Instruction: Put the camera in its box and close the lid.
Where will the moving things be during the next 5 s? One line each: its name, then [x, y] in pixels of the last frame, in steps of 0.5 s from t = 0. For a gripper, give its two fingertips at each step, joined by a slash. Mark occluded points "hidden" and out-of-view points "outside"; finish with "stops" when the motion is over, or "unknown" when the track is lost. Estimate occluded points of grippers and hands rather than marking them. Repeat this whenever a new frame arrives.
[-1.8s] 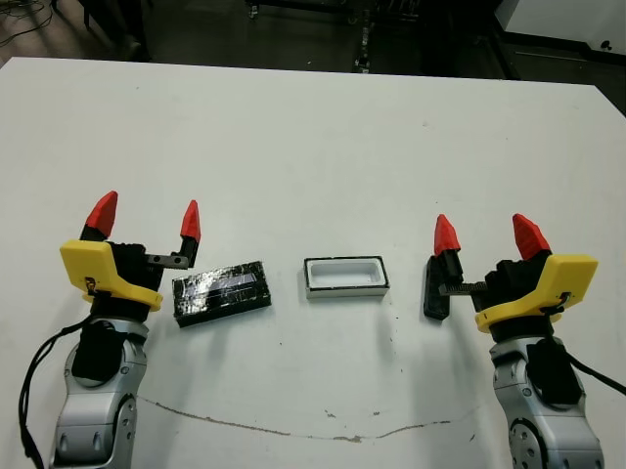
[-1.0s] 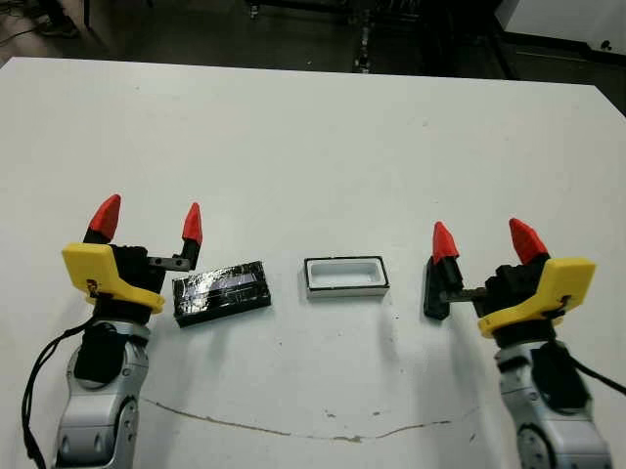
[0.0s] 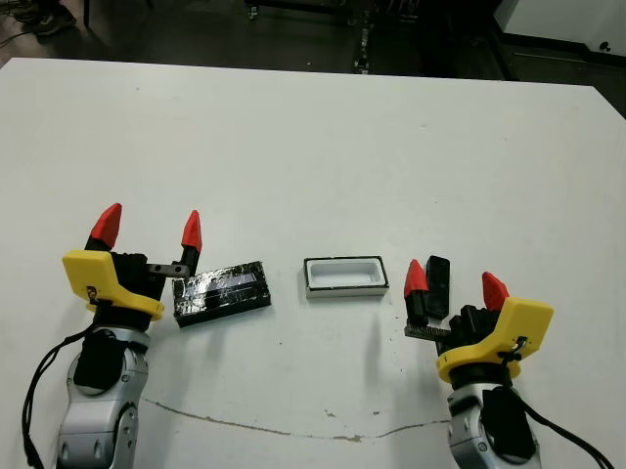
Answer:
small black camera: [437, 287] [437, 287] [437, 287] [437, 287] [437, 287] [437, 287] [436, 288] [434, 288] [450, 273] [466, 258] [449, 226]
right gripper: [414, 260]/[485, 272] [414, 272]/[485, 285] [414, 283]/[484, 297] [409, 287]/[479, 301] [405, 292]/[475, 305] [405, 296]/[469, 308] [413, 300]/[458, 308] [422, 304]/[447, 309] [437, 291]/[463, 296] [452, 277]/[480, 284] [444, 247]/[470, 244]

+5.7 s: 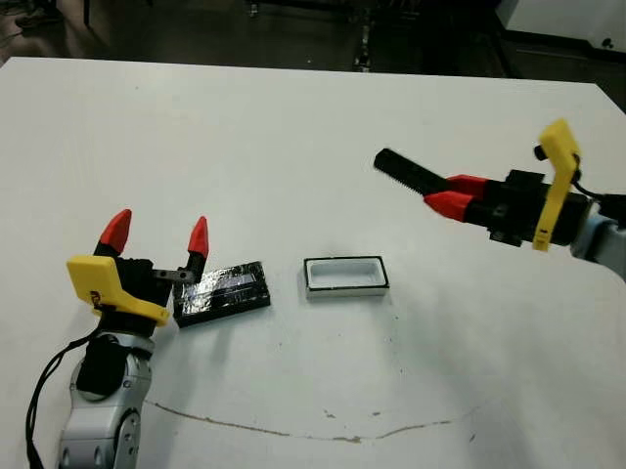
small black camera: [412, 174] [389, 197] [376, 217] [369, 236] [362, 255] [356, 262] [350, 265] [347, 270] stops
right gripper: [424, 198]/[446, 180] [408, 216]/[422, 192] [398, 233]/[407, 207] [393, 249]/[398, 223] [387, 265]/[388, 239] [381, 270]/[382, 244] [377, 274]/[376, 247] [373, 278]/[372, 252] [373, 279]/[371, 254] [368, 281]/[368, 255] [358, 283]/[355, 257]

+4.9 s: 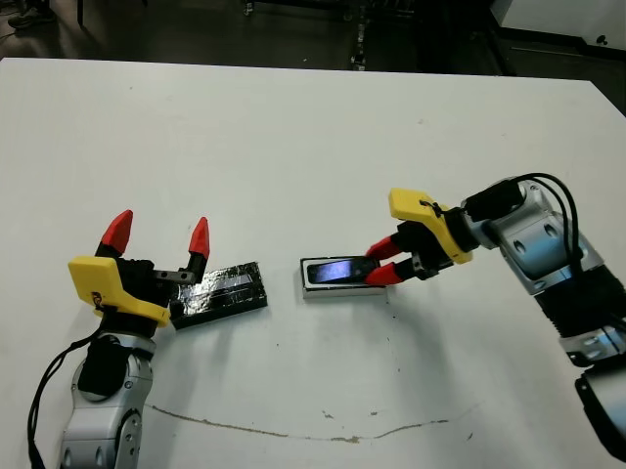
left gripper: [131, 210]/[204, 217] [131, 211]/[204, 218] [131, 212]/[204, 218] [132, 212]/[205, 219] [132, 212]/[205, 219] [132, 212]/[205, 219] [131, 210]/[205, 218] [128, 205]/[203, 216] [143, 166]/[209, 214] [184, 178]/[216, 241] [215, 202]/[227, 261]
right gripper: [365, 281]/[366, 255] [364, 278]/[361, 231] [373, 231]/[387, 171] [359, 226]/[389, 183] [355, 241]/[370, 221] [357, 262]/[360, 257] [368, 256]/[372, 252] [415, 200]/[420, 195] [450, 186]/[456, 182] [452, 202]/[458, 198] [454, 203]/[460, 199]

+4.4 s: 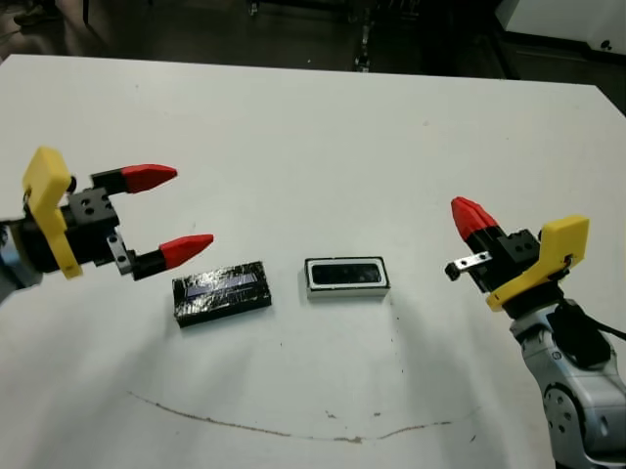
left gripper: [177, 173]/[213, 236] [213, 199]/[225, 258] [223, 212]/[234, 274] [224, 224]/[237, 292] [227, 232]/[237, 301] [229, 239]/[237, 307] [228, 243]/[237, 310] [224, 251]/[232, 316] [218, 259]/[226, 322] [221, 261]/[221, 325] [217, 267]/[216, 316]

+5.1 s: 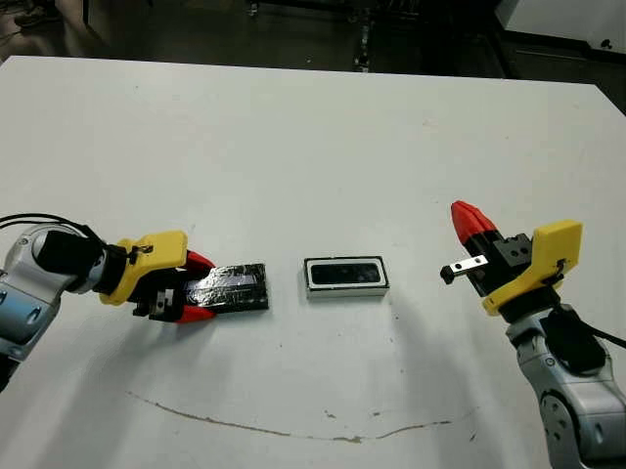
glossy black box lid: [221, 290] [223, 282] [237, 255] [265, 255] [291, 265] [304, 271] [309, 272] [320, 273] [334, 273] [348, 273] [356, 275]
left gripper: [216, 269]/[215, 314] [216, 263]/[220, 305] [222, 243]/[239, 279] [249, 239]/[265, 277] [277, 249]/[291, 289] [291, 255]/[302, 295] [296, 255]/[307, 295] [306, 254]/[316, 297] [321, 254]/[329, 297] [337, 254]/[346, 298] [346, 255]/[357, 299]

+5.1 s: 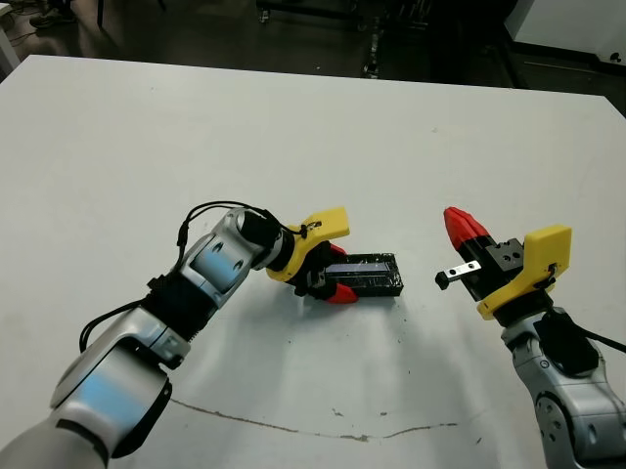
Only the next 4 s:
glossy black box lid: [357, 276] [352, 276] [342, 275] stops
left gripper: [347, 255]/[358, 299] [360, 255]/[366, 301] [342, 249]/[345, 313] [241, 243]/[255, 303] [203, 194]/[243, 234] [317, 197]/[341, 221] [363, 241]/[368, 249] [372, 252]/[373, 256] [309, 211]/[311, 215]
right gripper: [444, 211]/[450, 207] [444, 211]/[450, 207] [443, 213]/[449, 209] [443, 214]/[449, 210] [442, 214]/[448, 210] [445, 216]/[450, 212] [461, 219]/[467, 215] [460, 219]/[466, 215] [454, 219]/[460, 215]

